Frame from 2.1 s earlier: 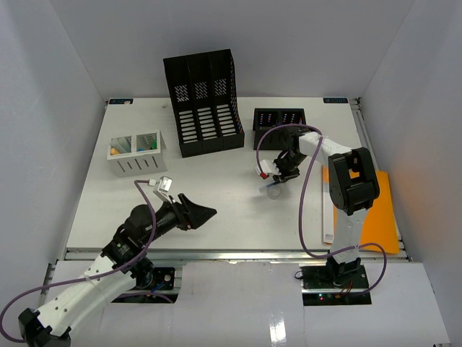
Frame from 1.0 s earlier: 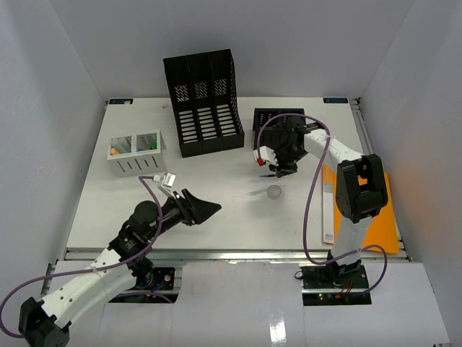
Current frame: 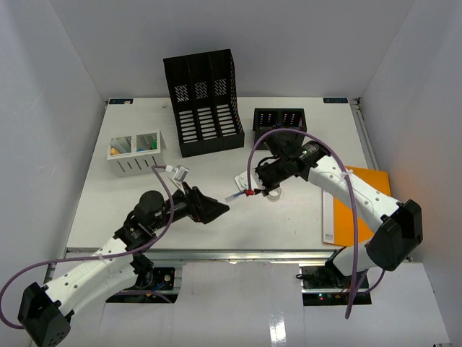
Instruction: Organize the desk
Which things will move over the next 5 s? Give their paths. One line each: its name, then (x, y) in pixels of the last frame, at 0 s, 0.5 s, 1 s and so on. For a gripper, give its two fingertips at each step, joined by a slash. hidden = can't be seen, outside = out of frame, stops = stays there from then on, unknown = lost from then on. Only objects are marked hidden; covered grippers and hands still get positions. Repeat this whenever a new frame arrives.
blue pen: (246, 192) hidden hidden hidden hidden (227, 196) (220, 180) (221, 169) (225, 167) (228, 165) (233, 159)
robot's left gripper: (218, 201)/(229, 206) (219, 203)/(230, 210) (226, 207)/(236, 212) (234, 211)/(238, 213) (237, 212)/(239, 212) (228, 207)/(229, 208) (217, 188)/(218, 189) (221, 181)/(223, 182) (226, 178)/(227, 179) (230, 177)/(231, 178) (220, 176)/(233, 181)
robot's right gripper: (251, 189)/(250, 188) (244, 200)/(243, 198) (244, 198)/(244, 197) (246, 199)/(245, 198) (247, 202)/(239, 191) (249, 190)/(242, 164) (239, 163)/(243, 150) (233, 151)/(235, 149) (227, 157)/(227, 156) stops

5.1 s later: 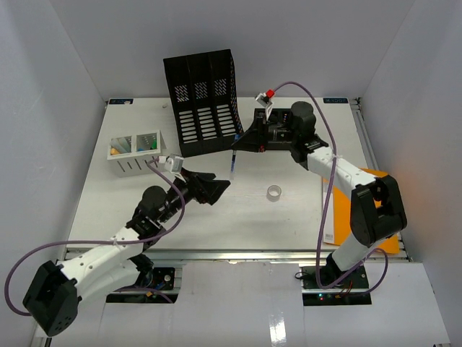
blue pen: (234, 157) (270, 101) (272, 104) (270, 116) (265, 120) stops
clear tape roll: (274, 192) (274, 192) (274, 192) (274, 192) (274, 192) (274, 192) (274, 192) (274, 192) (275, 191) (276, 174) (281, 140)
robot's left gripper: (215, 174)/(229, 181) (199, 187)/(213, 195) (197, 198)/(212, 202) (198, 199)/(212, 202) (200, 203)/(214, 204) (201, 204)/(215, 206) (202, 205)/(216, 208) (202, 205)/(215, 208) (201, 205)/(214, 209) stops
robot's right gripper: (231, 145)/(231, 145) (266, 94)/(267, 94) (271, 95)/(272, 94) (270, 109)/(272, 108) (269, 112)/(276, 108) (270, 128)/(277, 114) (277, 175)/(282, 164) (278, 192)/(282, 181) (274, 191)/(278, 184) (276, 186)/(277, 185) (291, 123)/(292, 122)

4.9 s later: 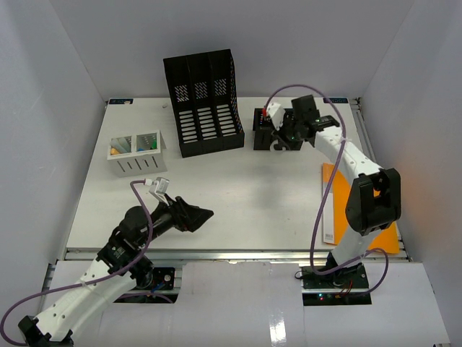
clear tape roll: (277, 147) (294, 113) hidden hidden hidden hidden hidden hidden hidden hidden hidden
robot's left gripper: (200, 208)/(213, 211) (200, 208)/(213, 211) (199, 208)/(213, 211) (199, 207)/(212, 211) (201, 208)/(212, 212) (209, 215)/(220, 215) (212, 215)/(222, 215) (216, 215)/(226, 215) (222, 215)/(231, 214) (226, 216)/(234, 215) (226, 215)/(234, 215)
robot's right gripper: (280, 145)/(281, 144) (301, 110)/(302, 109) (293, 113)/(302, 110) (297, 119)/(314, 108) (312, 173)/(331, 161) (316, 186)/(335, 178) (321, 189)/(330, 185) (321, 188)/(325, 187) (318, 180)/(328, 177) (335, 180)/(347, 179) (356, 181)/(369, 182)

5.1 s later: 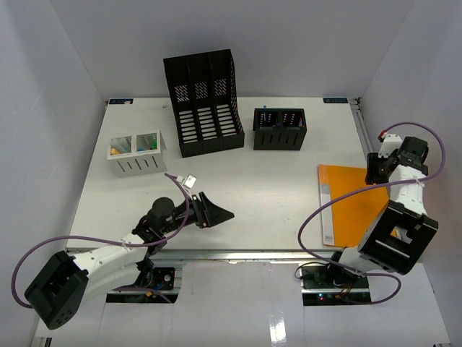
orange folder: (356, 208) (356, 208) (356, 208) (356, 208) (356, 208) (356, 208) (356, 208) (354, 208) (331, 210) (316, 209) (300, 208)
robot's left gripper: (226, 214)/(234, 214) (225, 214)/(234, 214) (225, 213)/(234, 213) (226, 212)/(234, 212) (226, 212)/(234, 212) (225, 212)/(234, 213) (225, 212)/(234, 213) (225, 212)/(234, 213) (225, 212)/(234, 212) (228, 216)/(240, 213) (245, 213)/(260, 208)
robot's right gripper: (366, 180)/(379, 181) (381, 183)/(395, 180) (394, 187)/(402, 184) (388, 198)/(394, 195) (388, 199)/(394, 197) (381, 201)/(387, 199) (369, 199)/(374, 197) (342, 198)/(347, 195) (309, 200)/(312, 197) (277, 199)/(280, 196) (297, 170)/(303, 166)

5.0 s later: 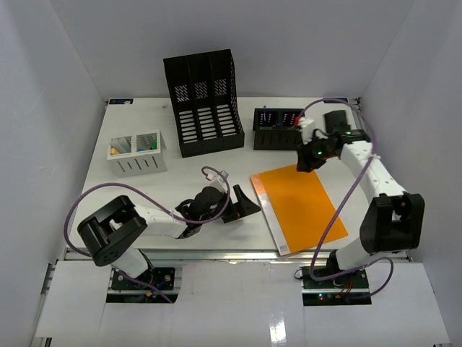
orange folder: (299, 208) (299, 208) (299, 208) (298, 209) (295, 210) (294, 211) (288, 214) (286, 210) (262, 180) (212, 112) (195, 95)
robot's left gripper: (245, 213)/(260, 208) (249, 211)/(266, 206) (255, 210)/(271, 204) (259, 210)/(276, 206) (262, 211)/(278, 207) (265, 211)/(281, 209) (264, 212)/(274, 212) (269, 207)/(272, 207) (245, 183)/(248, 184) (206, 132)/(210, 132) (190, 100)/(194, 100)
robot's right gripper: (297, 170)/(303, 166) (319, 178)/(328, 178) (315, 183)/(322, 184) (313, 187)/(318, 188) (313, 190)/(315, 190) (310, 190)/(311, 191) (306, 194)/(308, 194) (306, 194)/(308, 194) (312, 171)/(317, 168) (303, 177)/(308, 173) (292, 182)/(297, 178)

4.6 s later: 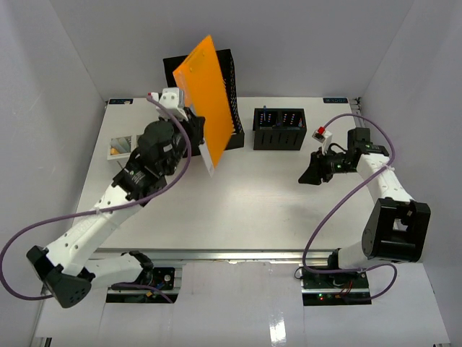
orange folder: (205, 103) (196, 94) (199, 83) (198, 77) (198, 78) (199, 80) (202, 84) (203, 90) stops
robot's left gripper: (199, 117)/(203, 117) (190, 98)/(194, 98) (198, 87)/(201, 88) (193, 89)/(196, 89) (196, 92)/(200, 92) (199, 91)/(203, 92) (203, 96)/(206, 97) (198, 112)/(215, 117) (177, 95)/(201, 100) (181, 175)/(198, 184) (178, 187)/(194, 200)
robot's right gripper: (298, 180)/(303, 177) (292, 181)/(297, 178) (293, 182)/(297, 178) (294, 182)/(298, 178) (294, 181)/(298, 178) (294, 181)/(298, 178) (294, 183)/(298, 179) (294, 183)/(298, 179) (300, 180)/(306, 175) (308, 172)/(321, 161) (306, 180)/(323, 168)

